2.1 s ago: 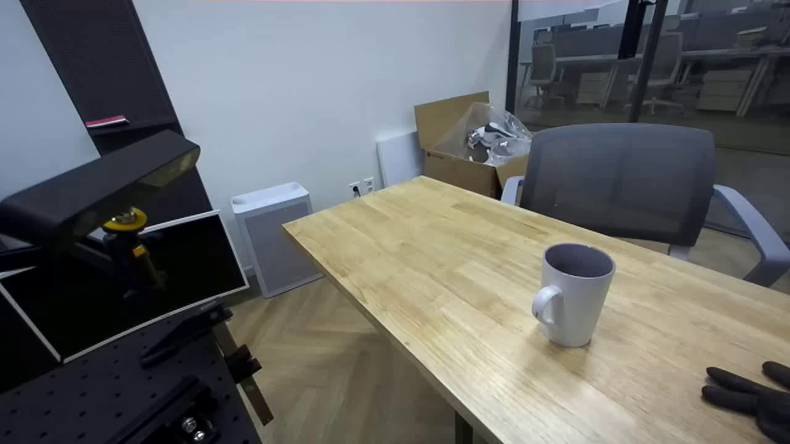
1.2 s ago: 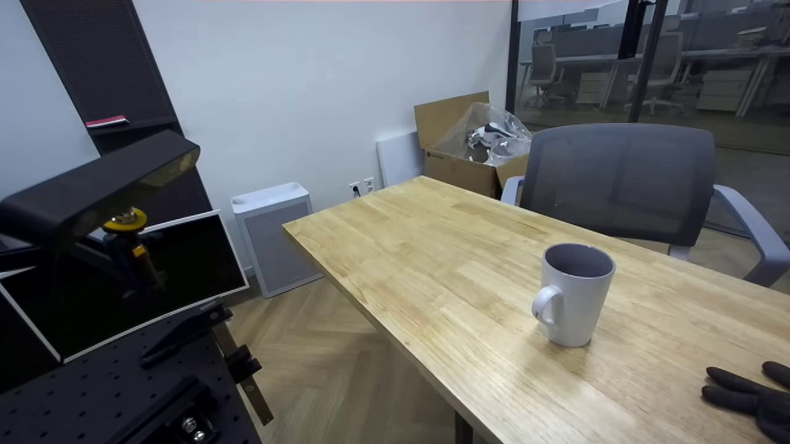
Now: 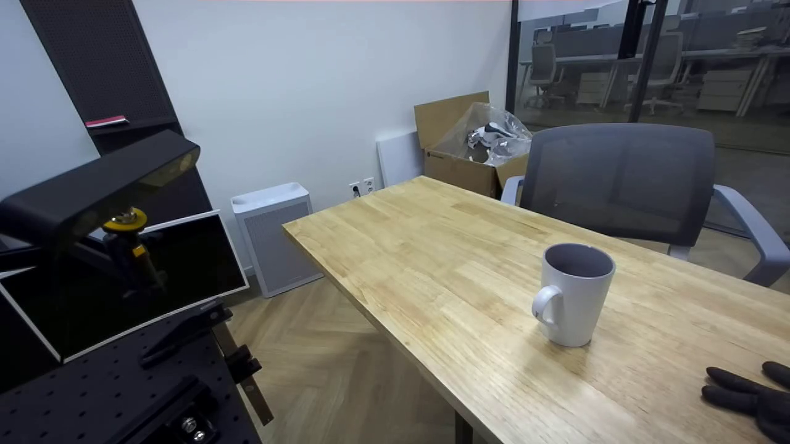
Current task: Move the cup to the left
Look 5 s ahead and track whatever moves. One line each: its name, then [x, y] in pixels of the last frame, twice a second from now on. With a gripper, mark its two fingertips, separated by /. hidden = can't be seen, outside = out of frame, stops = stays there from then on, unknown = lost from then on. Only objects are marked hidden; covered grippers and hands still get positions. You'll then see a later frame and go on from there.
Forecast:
gripper: outside outside/[496, 7] [644, 55]/[535, 59] [611, 99]/[525, 97] [599, 103]/[516, 100] [575, 149]/[498, 139] [570, 192]/[502, 180] [567, 206]/[502, 194] [568, 228]/[503, 214] [574, 252]/[509, 236] [573, 263]/[508, 248]

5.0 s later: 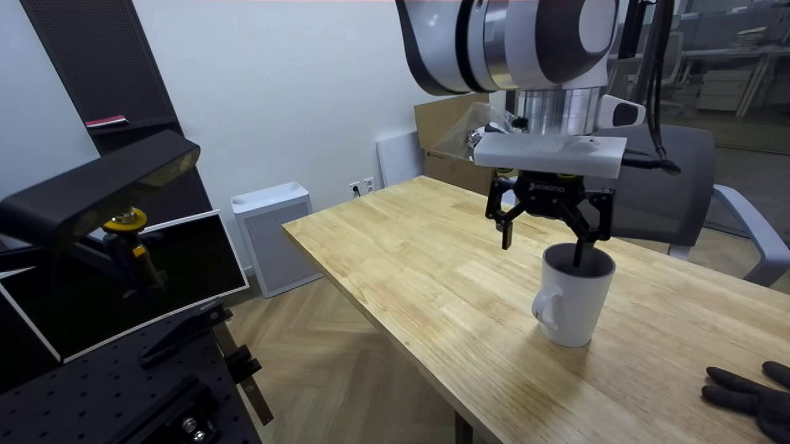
white mug with printed logo: [574, 294] [574, 294] [573, 296] [582, 314] [594, 311] [607, 305] [619, 260] [614, 217] [581, 202] [556, 217] [550, 229]
gripper: [573, 263]/[508, 248] [567, 274]/[502, 258] [580, 290]/[513, 273] [586, 311]/[536, 298] [557, 321]/[543, 317] [565, 306]/[559, 305] [580, 261]/[574, 260] [578, 220]/[572, 219] [550, 205]/[544, 204] [527, 218]/[522, 217] [521, 232]/[517, 231]

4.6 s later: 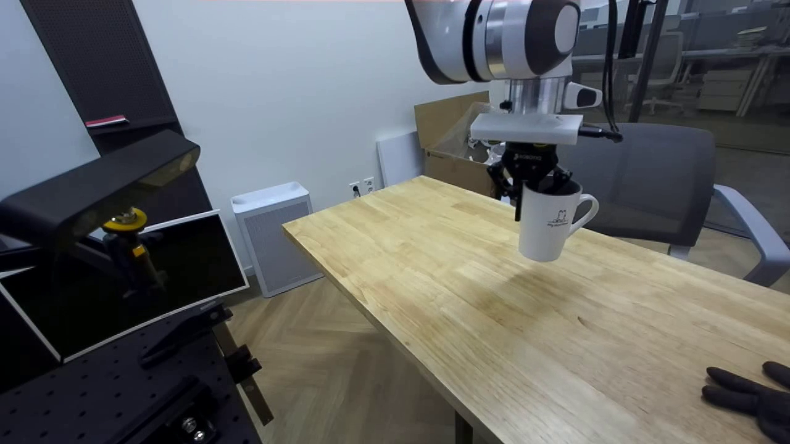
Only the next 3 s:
white mug with printed logo: [552, 220] [549, 231] [553, 236] stops
gripper: [524, 221]/[519, 220] [523, 234]/[518, 234] [527, 240]/[523, 240] [528, 241]/[524, 240] [548, 238]/[520, 236] [564, 224]/[514, 223] [569, 212]/[518, 213]

